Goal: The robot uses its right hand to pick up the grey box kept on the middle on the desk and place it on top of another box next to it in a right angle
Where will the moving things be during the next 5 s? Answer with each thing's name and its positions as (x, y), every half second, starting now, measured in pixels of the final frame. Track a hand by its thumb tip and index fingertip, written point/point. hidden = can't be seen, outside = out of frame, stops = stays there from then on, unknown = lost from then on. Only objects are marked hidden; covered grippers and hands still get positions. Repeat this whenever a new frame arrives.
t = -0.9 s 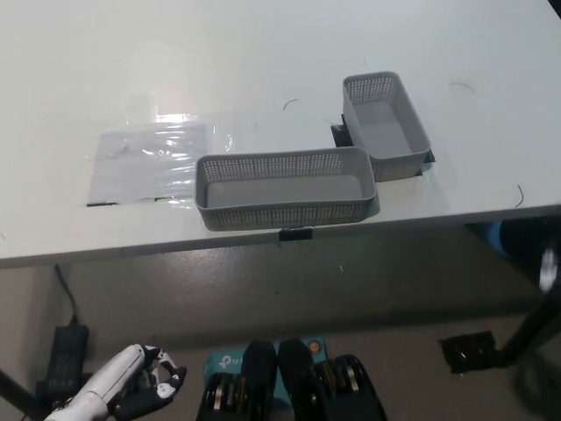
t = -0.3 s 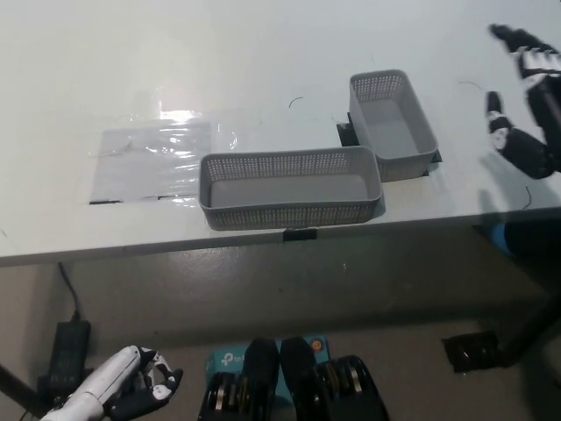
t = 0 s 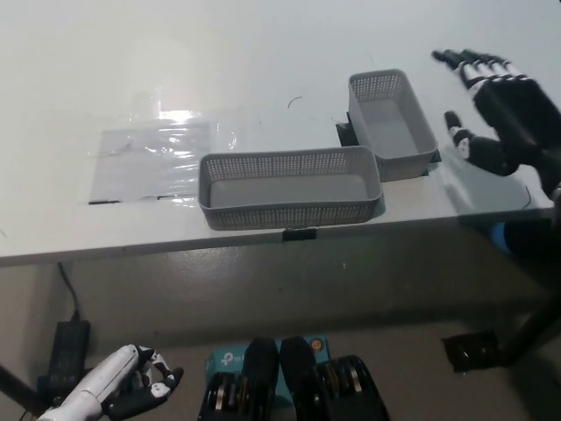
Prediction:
short grey perforated plastic box: (391, 125) (391, 125) (391, 125) (391, 125) (389, 128) (393, 124) (419, 132) (423, 104) (414, 81) (306, 131) (295, 157)
left robot hand: (181, 370)/(170, 374) (179, 368)/(167, 375) (181, 367)/(169, 373) (182, 361)/(169, 368) (182, 357)/(169, 365) (182, 356)/(168, 365) (179, 360)/(167, 367) (179, 364)/(167, 373) (179, 361)/(167, 369) (181, 359)/(167, 367) (183, 356)/(169, 363)
right robot hand: (449, 113)/(433, 54) (413, 150)/(389, 104) (389, 168)/(362, 125) (403, 183)/(377, 147) (391, 185)/(370, 153) (384, 176)/(369, 153) (382, 173)/(374, 155) (384, 137)/(382, 117) (376, 134)/(375, 96) (283, 174)/(276, 149) (278, 201)/(269, 180)

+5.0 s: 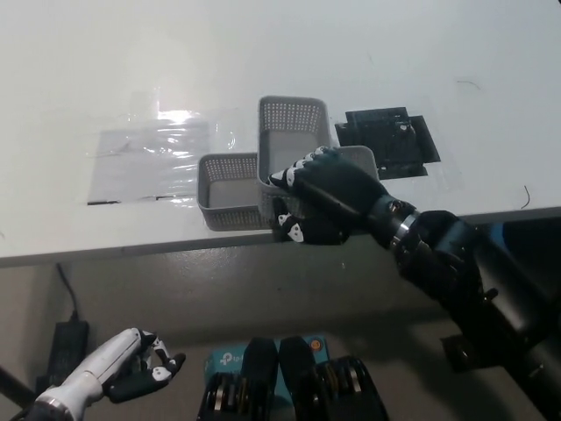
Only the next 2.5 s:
short grey perforated plastic box: (295, 157) (309, 147) (278, 146) stops
right robot hand: (278, 201)/(269, 180) (291, 196)/(282, 176) (272, 230)/(231, 177) (283, 232)/(238, 168) (346, 216)/(301, 130) (476, 243)/(477, 169)

